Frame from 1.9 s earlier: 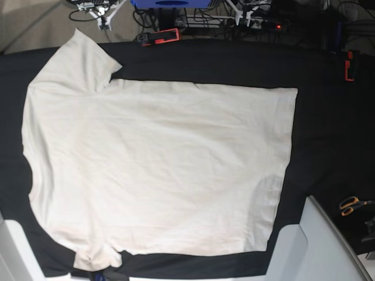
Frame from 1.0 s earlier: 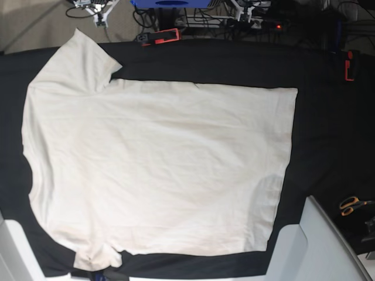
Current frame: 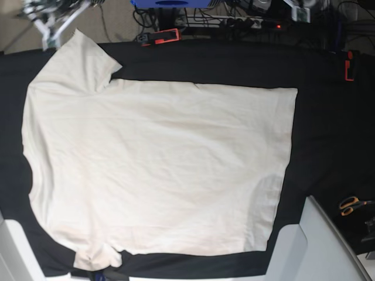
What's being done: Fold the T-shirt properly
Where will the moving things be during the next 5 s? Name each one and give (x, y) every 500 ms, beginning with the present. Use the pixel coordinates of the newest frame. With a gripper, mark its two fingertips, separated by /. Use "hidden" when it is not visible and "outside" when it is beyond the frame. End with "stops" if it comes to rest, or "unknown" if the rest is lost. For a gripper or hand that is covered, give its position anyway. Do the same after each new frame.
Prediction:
robot's left gripper: (290, 17)/(290, 17) (330, 61)/(329, 61) (352, 82)/(351, 82) (353, 77)/(351, 78) (351, 68)/(349, 69) (352, 83)/(350, 84) (349, 89)/(339, 97) (318, 91)/(308, 98) (299, 94)/(289, 101) (298, 98)/(289, 105) (293, 100)/(290, 102)
robot's right gripper: (66, 22)/(65, 22) (52, 83)/(32, 82) (51, 73)/(39, 66) (56, 67)/(45, 60) (58, 66)/(47, 58) (70, 68)/(59, 62) (66, 62)/(66, 62) stops

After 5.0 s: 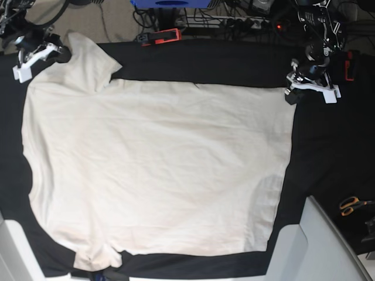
white T-shirt: (151, 162) (151, 162) (151, 167) (151, 173) (152, 183) (152, 187) (152, 191) (153, 193) stops
robot's left gripper: (293, 100)/(290, 102) (291, 100)/(291, 101) (289, 114)/(289, 114) (283, 142)/(282, 142) (278, 157)/(277, 157) (277, 169)/(276, 169) (275, 168)/(275, 168) (277, 181)/(276, 181) (285, 182)/(284, 182) (287, 185)/(287, 186) (287, 186)/(286, 186)
robot's right gripper: (65, 63)/(65, 63) (61, 69)/(61, 69) (48, 102)/(47, 102) (47, 128)/(47, 128) (46, 157)/(46, 157) (52, 178)/(51, 178) (48, 189)/(47, 189) (56, 194)/(56, 194) (55, 201)/(55, 201) (55, 205)/(54, 204) (53, 208)/(52, 207)

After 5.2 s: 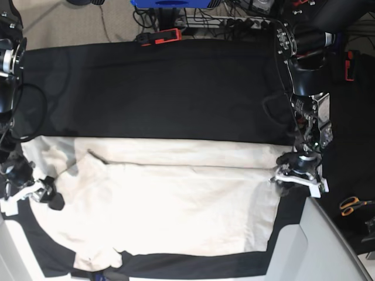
white T-shirt: (153, 196) (153, 196) (153, 196) (153, 196) (153, 196) (153, 196) (153, 196) (153, 196) (153, 196) (152, 185) (151, 171)
robot's left gripper: (294, 186)/(282, 193) (323, 159)/(300, 172) (319, 124)/(298, 137) (312, 126)/(292, 139) (313, 134)/(292, 147) (297, 145)/(279, 161) (289, 149)/(272, 166) (284, 150)/(268, 167) (276, 151)/(273, 155) (273, 152)/(272, 153) (278, 127)/(277, 127)
robot's right gripper: (58, 211)/(46, 205) (11, 170)/(6, 156) (24, 142)/(26, 128) (20, 152)/(22, 137) (28, 150)/(28, 148) (28, 149)/(28, 148) (28, 149)/(28, 148) (28, 149)/(28, 148) (28, 149)/(28, 148) (28, 147)/(28, 147) (15, 138)/(15, 137)

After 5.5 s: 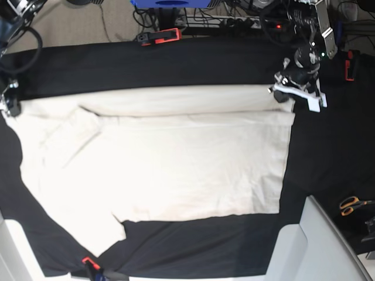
white T-shirt: (151, 157) (150, 142) (150, 131) (151, 126) (154, 123) stops
robot's left gripper: (281, 100)/(281, 100) (285, 85)/(284, 85) (284, 72)/(284, 72) (284, 68)/(284, 68) (294, 60)/(291, 61) (316, 48)/(298, 59) (366, 56)/(352, 70) (356, 121)/(337, 131) (352, 115)/(333, 125) stops
robot's right gripper: (12, 117)/(12, 116) (12, 96)/(12, 96) (15, 82)/(14, 82) (16, 79)/(16, 78) (19, 76)/(17, 71) (14, 77)/(10, 64) outside (17, 164)/(7, 154) (35, 165)/(22, 159) (33, 161)/(32, 160) (43, 156)/(42, 156)

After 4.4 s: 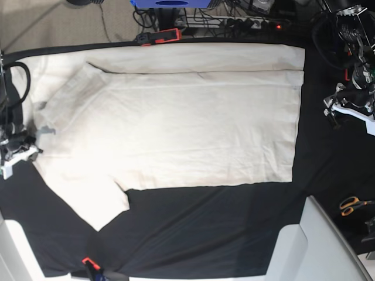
robot's left gripper: (352, 116)/(333, 126) (351, 117)/(331, 126) (350, 116)/(331, 125) (350, 116)/(331, 126) (347, 112)/(329, 122) (347, 112)/(329, 122) (347, 112)/(328, 122) (347, 112)/(329, 122) (348, 122)/(329, 133) (324, 154)/(303, 169) (308, 163)/(284, 178)
robot's right gripper: (34, 162)/(28, 160) (43, 161)/(42, 160) (36, 158)/(35, 158) (33, 153)/(33, 153) (44, 133)/(40, 132) (38, 172)/(27, 168) (55, 158)/(43, 155) (53, 160)/(44, 157) (49, 156)/(48, 156) stops

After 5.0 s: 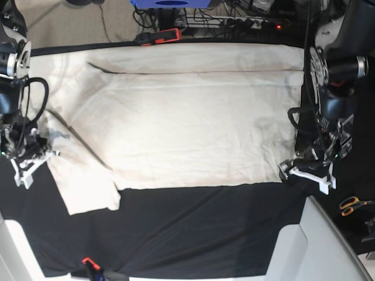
robot's left gripper: (308, 163)/(284, 178) (298, 171)/(272, 184) (292, 174)/(265, 186) (291, 173)/(275, 181) (290, 173)/(278, 180) (285, 173)/(284, 174) (294, 178)/(293, 178) (295, 175)/(295, 175) (303, 177)/(303, 178) (304, 183)/(303, 183) (303, 182)/(302, 182)
robot's right gripper: (48, 156)/(47, 156) (48, 156)/(48, 156) (48, 156)/(47, 156) (48, 156)/(47, 156) (48, 155)/(47, 155) (47, 153)/(46, 153) (45, 162)/(44, 162) (42, 179)/(41, 179) (49, 192)/(48, 192) (48, 190)/(47, 189) (35, 194)/(34, 194)

